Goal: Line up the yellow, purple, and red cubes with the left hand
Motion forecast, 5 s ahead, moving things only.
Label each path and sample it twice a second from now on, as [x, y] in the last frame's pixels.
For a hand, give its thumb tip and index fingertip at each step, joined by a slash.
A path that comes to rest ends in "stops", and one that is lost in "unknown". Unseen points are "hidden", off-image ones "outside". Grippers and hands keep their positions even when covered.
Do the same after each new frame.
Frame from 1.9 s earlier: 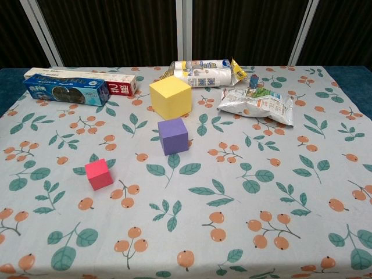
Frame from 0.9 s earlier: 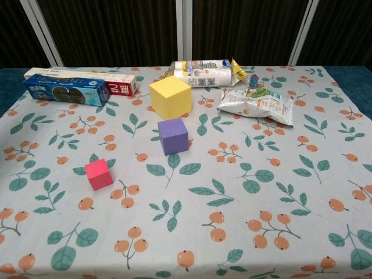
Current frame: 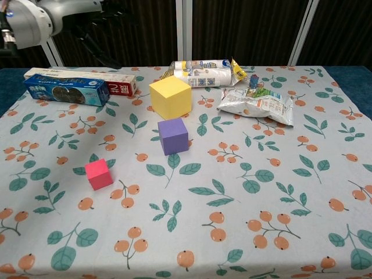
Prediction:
yellow cube: [170, 98] [170, 98] [170, 98] [168, 97] [166, 96] [155, 97] [144, 102] [140, 110] stops
left robot hand: [119, 67]/[134, 23] [159, 91]/[173, 54] [173, 101]/[186, 64] [170, 100]/[179, 63] [163, 102]/[173, 70] [151, 104]/[164, 73] [137, 109]/[155, 78] [128, 114]/[153, 80] [142, 121]/[169, 87] [161, 135]/[190, 102] [162, 144]/[196, 115]

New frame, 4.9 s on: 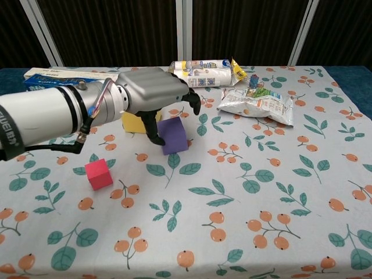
purple cube: [173, 135] [173, 136] [173, 137] [172, 137] [158, 139] [147, 134] [139, 128] [142, 128] [146, 132] stops
left robot hand: [163, 144]/[196, 114] [156, 143]/[194, 118] [151, 143]/[192, 123] [154, 145]/[188, 129] [140, 143]/[169, 130] [127, 136]/[156, 125] [119, 128]/[147, 119] [120, 126]/[150, 118] [120, 131]/[157, 119] [125, 138]/[168, 123] [131, 141]/[170, 129]

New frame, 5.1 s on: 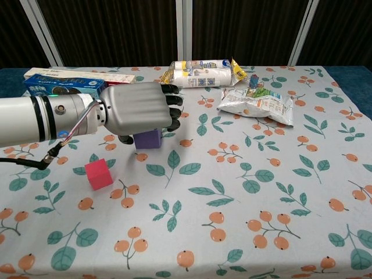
purple cube: [147, 131] [144, 131] [137, 128] stops
red cube: [99, 174] [99, 174] [99, 174] [99, 174] [99, 174] [99, 174] [95, 176] [108, 164] [127, 149] [133, 150] [134, 152]
left robot hand: [132, 141]/[169, 130] [122, 138]/[158, 129] [116, 134]/[150, 125] [112, 139]/[151, 125] [89, 166]/[129, 142] [78, 182]/[116, 157] [76, 182]/[106, 166] [93, 165]/[118, 155] [114, 147]/[137, 142] [121, 148]/[145, 143] [112, 153]/[141, 145]

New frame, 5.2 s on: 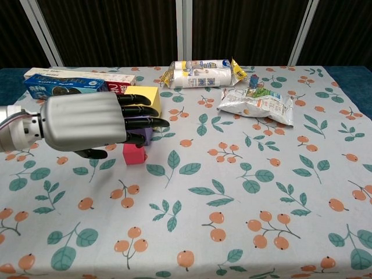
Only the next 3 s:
red cube: [134, 152] [134, 152] [134, 152] [134, 150] [133, 144] stops
left robot hand: [106, 155]/[138, 146] [121, 151]/[158, 125] [134, 155]/[172, 129] [136, 157]/[176, 135] [134, 152]/[171, 131] [117, 143]/[152, 117] [47, 103]/[67, 57]

